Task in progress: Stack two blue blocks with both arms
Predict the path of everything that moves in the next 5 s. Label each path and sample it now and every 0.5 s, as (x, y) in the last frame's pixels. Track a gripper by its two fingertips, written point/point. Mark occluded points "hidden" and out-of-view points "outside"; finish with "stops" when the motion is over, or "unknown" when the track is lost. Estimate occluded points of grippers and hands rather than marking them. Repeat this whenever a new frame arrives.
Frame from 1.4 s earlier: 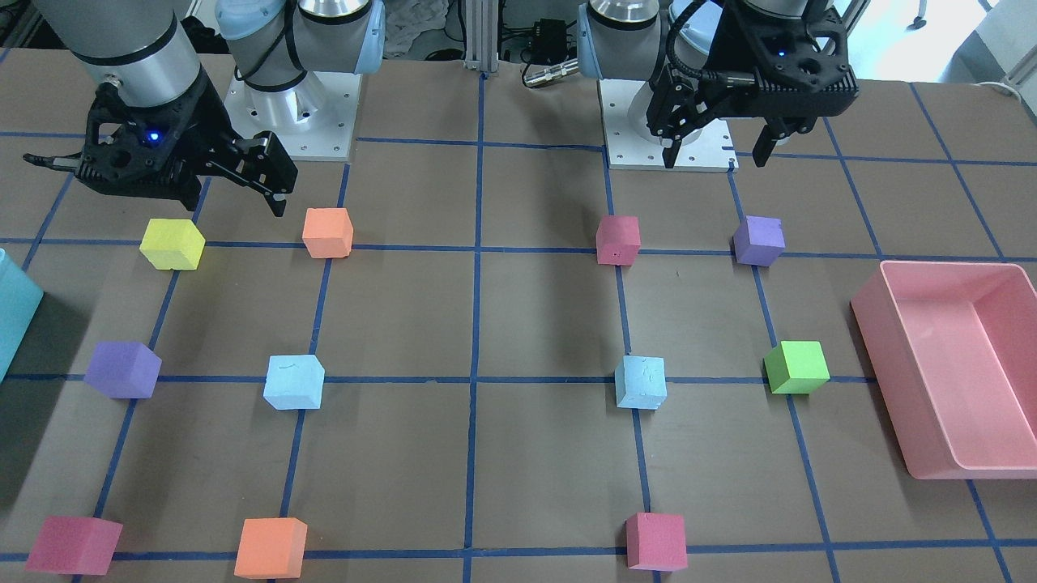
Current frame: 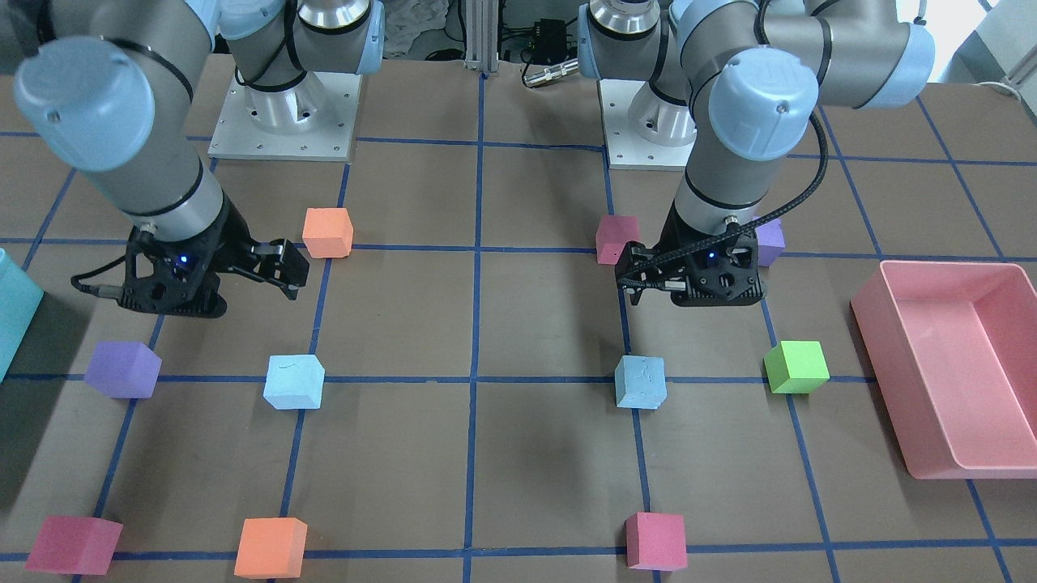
light blue block: (293, 382) (293, 382) (293, 382) (292, 388) (290, 396) (317, 405) (382, 415) (448, 426) (459, 425) stops
robot's left gripper: (702, 299)/(635, 300) (685, 344)/(623, 346) (671, 365)/(613, 367) (664, 378)/(611, 380) (658, 383)/(623, 384) (658, 380)/(621, 381) (670, 376)/(631, 376) (675, 375)/(636, 376) (675, 377)/(636, 377) (674, 382)/(635, 383) (672, 391)/(632, 392)
robot's right gripper: (293, 292)/(221, 287) (303, 351)/(236, 347) (318, 374)/(255, 370) (325, 376)/(265, 373) (317, 386)/(275, 384) (319, 405)/(279, 400) (406, 414)/(367, 407) (470, 419)/(432, 414) (486, 414)/(450, 411) (486, 412)/(448, 408) (496, 412)/(435, 407)

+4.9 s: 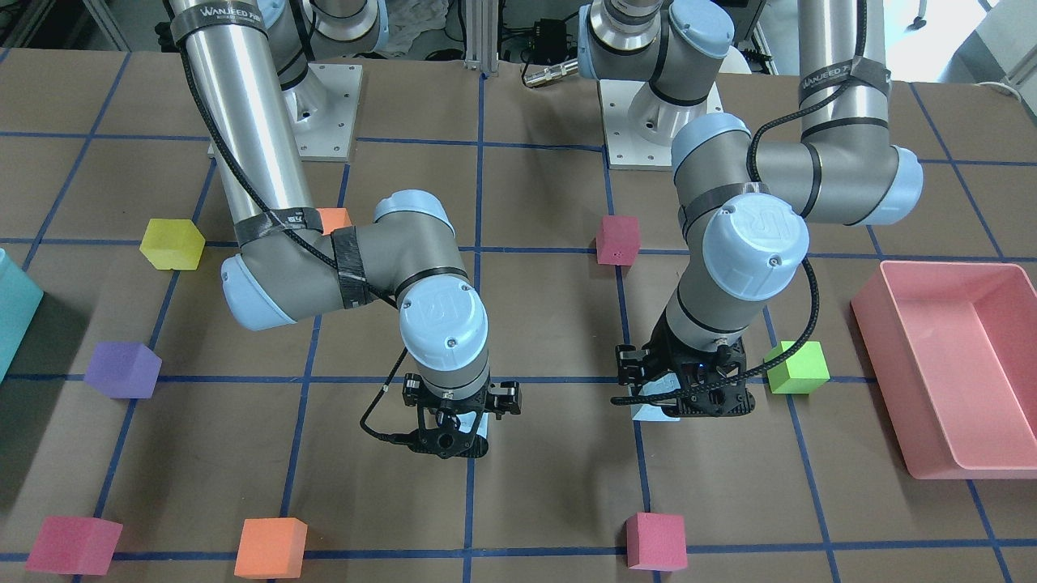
light blue block: (656, 395) (599, 401) (541, 406) (505, 406) (478, 402) (462, 400) stops
robot's left gripper: (674, 388)/(634, 389) (649, 398)/(610, 399) (575, 407)/(535, 411) (513, 404)/(476, 408) (493, 392)/(456, 395) (484, 392)/(448, 395) (482, 400)/(446, 403) (496, 396)/(433, 401) (565, 361)/(493, 363) (736, 301)/(654, 294) (771, 205)/(683, 199)
robot's right gripper: (494, 412)/(440, 407) (468, 416)/(403, 410) (336, 371)/(261, 364) (269, 316)/(188, 307) (259, 288)/(175, 278) (267, 257)/(184, 249) (274, 248)/(193, 240) (292, 238)/(210, 232) (294, 233)/(213, 226) stops

